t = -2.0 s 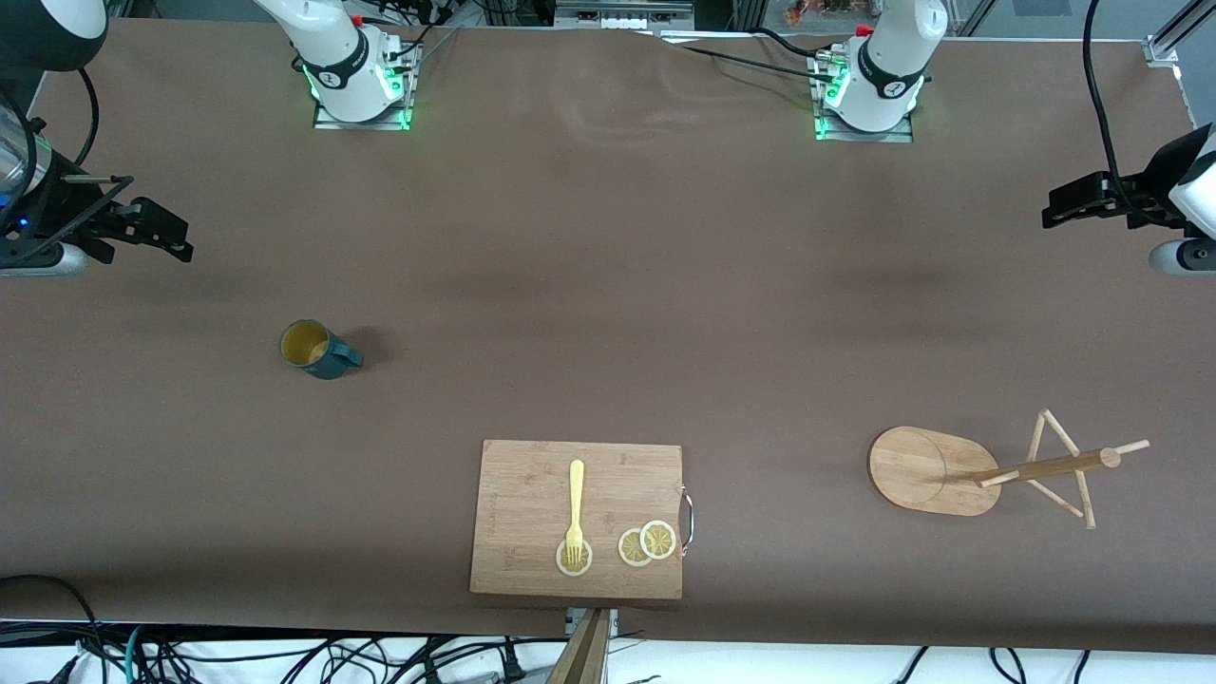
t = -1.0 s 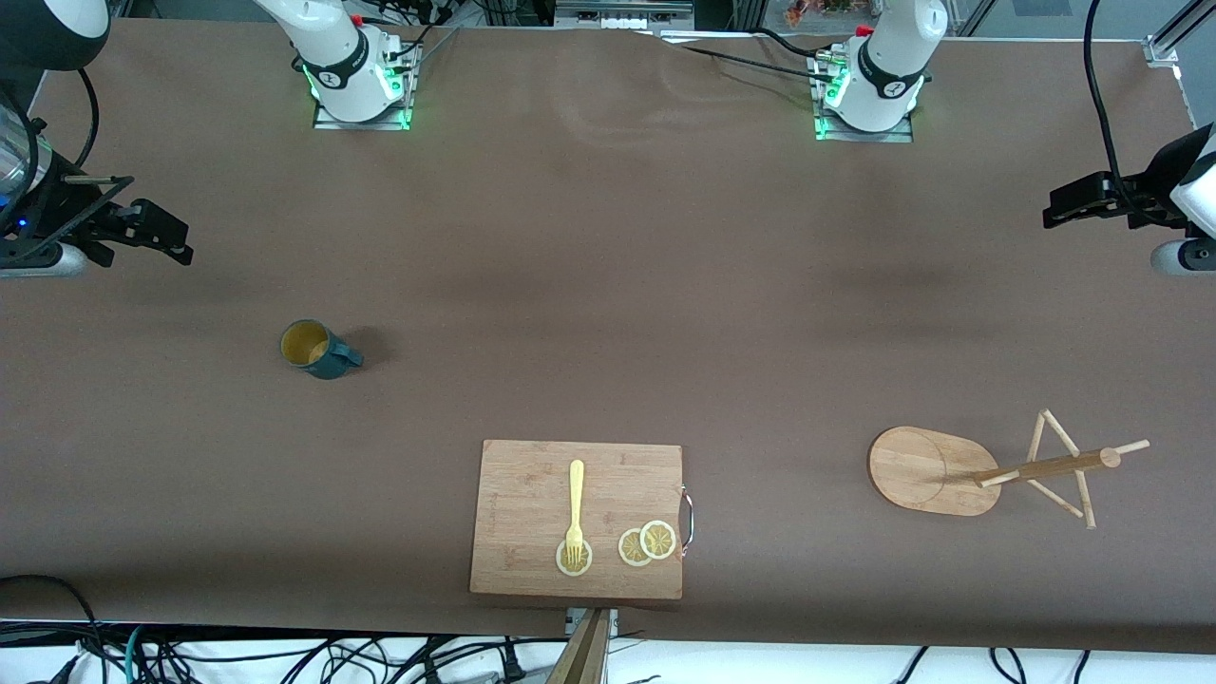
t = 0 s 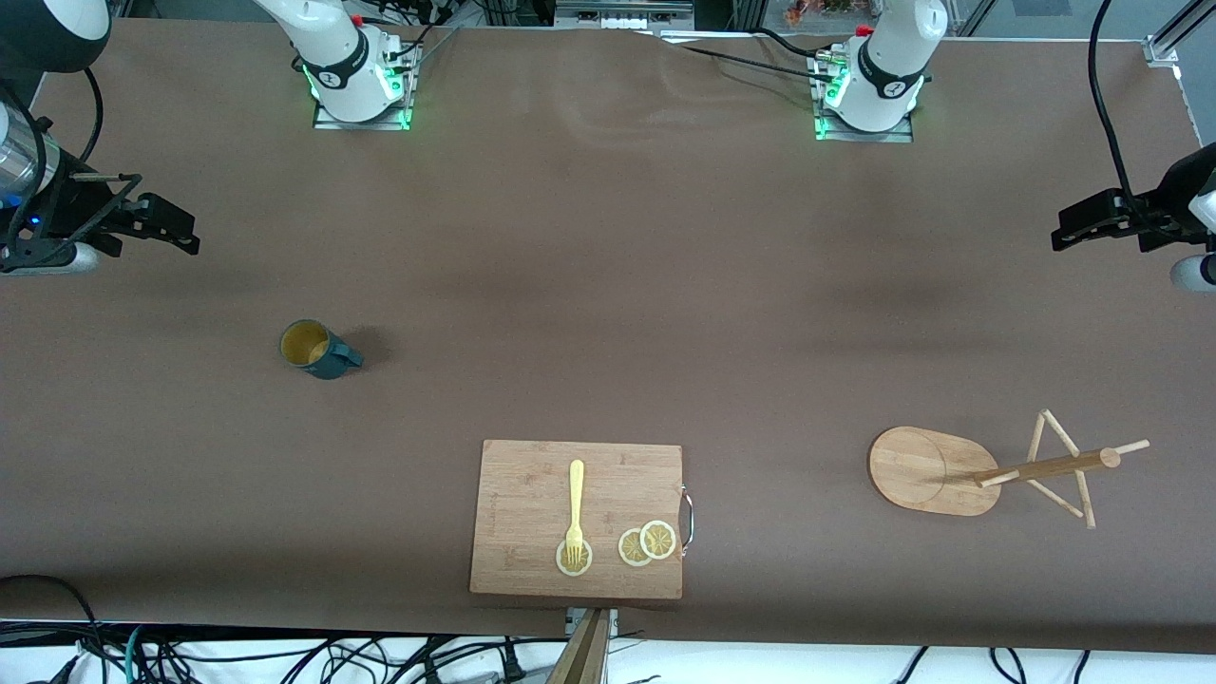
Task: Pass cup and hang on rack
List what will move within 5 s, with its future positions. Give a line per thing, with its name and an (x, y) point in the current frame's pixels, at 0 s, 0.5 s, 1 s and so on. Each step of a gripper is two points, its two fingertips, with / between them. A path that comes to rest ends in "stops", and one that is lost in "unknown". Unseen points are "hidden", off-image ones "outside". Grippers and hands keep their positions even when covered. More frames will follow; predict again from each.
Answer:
teal mug with yellow inside: (319, 350) (319, 350) (319, 350) (319, 350) (319, 350) (319, 350) (319, 350) (318, 351) (392, 341) (474, 330) (547, 321)
robot's right gripper: (122, 249)/(192, 247) (125, 248)/(195, 246) (149, 271)/(214, 270) (196, 327)/(254, 326) (240, 336)/(292, 336) (253, 341)/(302, 341) (278, 343)/(291, 343) (281, 350)/(283, 350) (332, 343)/(335, 342) (520, 301)/(522, 301) (611, 306)/(614, 306)

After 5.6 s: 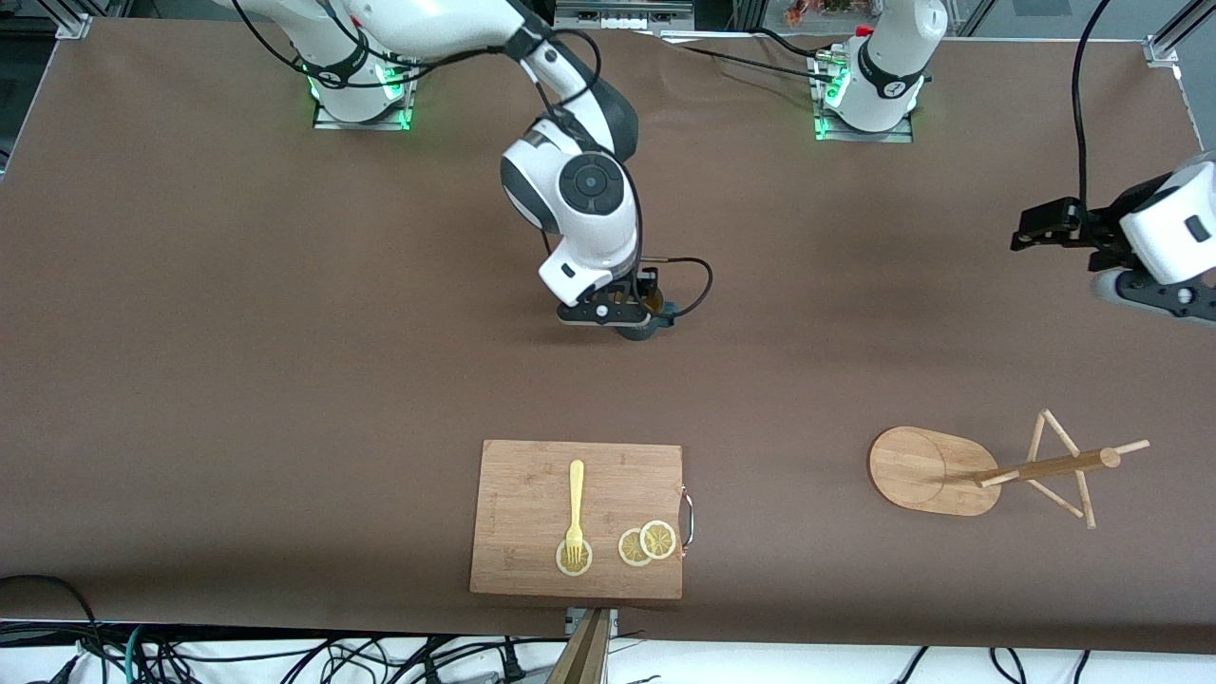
robot's left gripper: (1016, 242)/(1087, 261) (955, 230)/(1001, 272) (858, 252)/(880, 306) (785, 261)/(791, 316) (756, 274)/(755, 327) (728, 293)/(731, 343) (694, 289)/(696, 337) (677, 288)/(678, 335) (667, 286)/(669, 333) (659, 281)/(661, 328) (653, 286)/(655, 319)
robot's right gripper: (591, 298)/(632, 300) (457, 278)/(522, 281) (240, 292)/(314, 291) (166, 312)/(238, 306) (136, 288)/(206, 280) (104, 261)/(176, 256) (104, 245)/(174, 241) (105, 257)/(176, 253) stops

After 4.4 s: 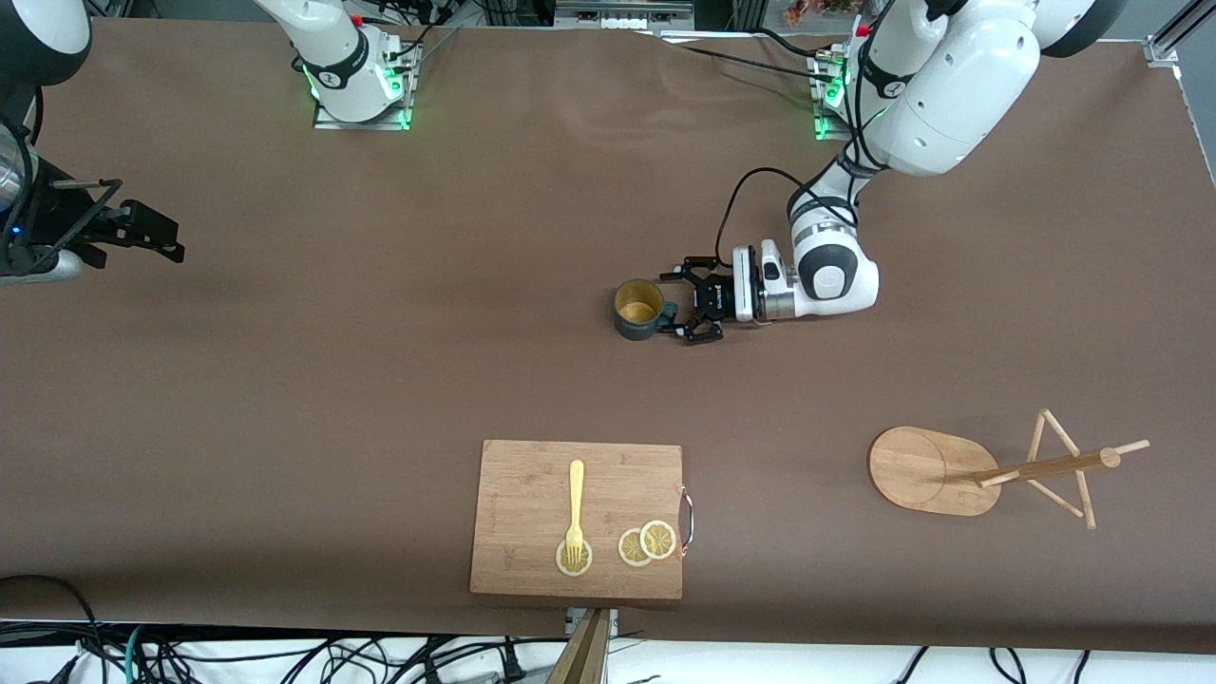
teal mug with yellow inside: (640, 310) (636, 308) (638, 312) (699, 300) (760, 288) (841, 282) (925, 293) (970, 321) (1005, 357) (1028, 389) (1035, 405)
robot's left gripper: (659, 281)/(661, 328) (655, 283)/(657, 321) (656, 303)/(657, 313) (677, 313)/(678, 324) (761, 277)/(761, 289) (868, 255)/(867, 266) (959, 259)/(956, 267) (1009, 288)/(1001, 292) (1050, 324)/(1039, 328) (1054, 360)/(1042, 363) (1059, 372)/(1045, 375)

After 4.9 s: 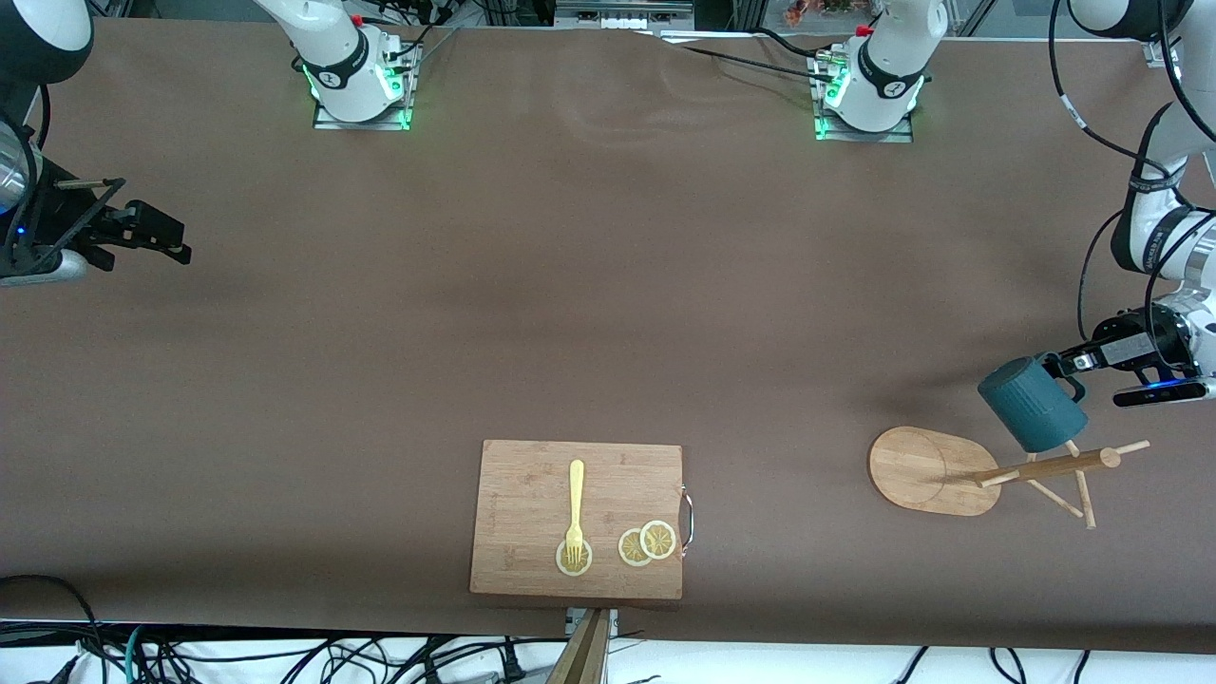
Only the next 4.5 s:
robot's left gripper: (1056, 370)/(1043, 373) (1062, 377)/(1049, 379) (1062, 378)/(1048, 381) (1056, 382)/(1043, 384) (1061, 390)/(1034, 395) (1056, 349)/(1014, 359) (1050, 272)/(1051, 288) (1056, 278)/(1103, 291) (1036, 295)/(1104, 302) (1077, 250)/(1153, 255)

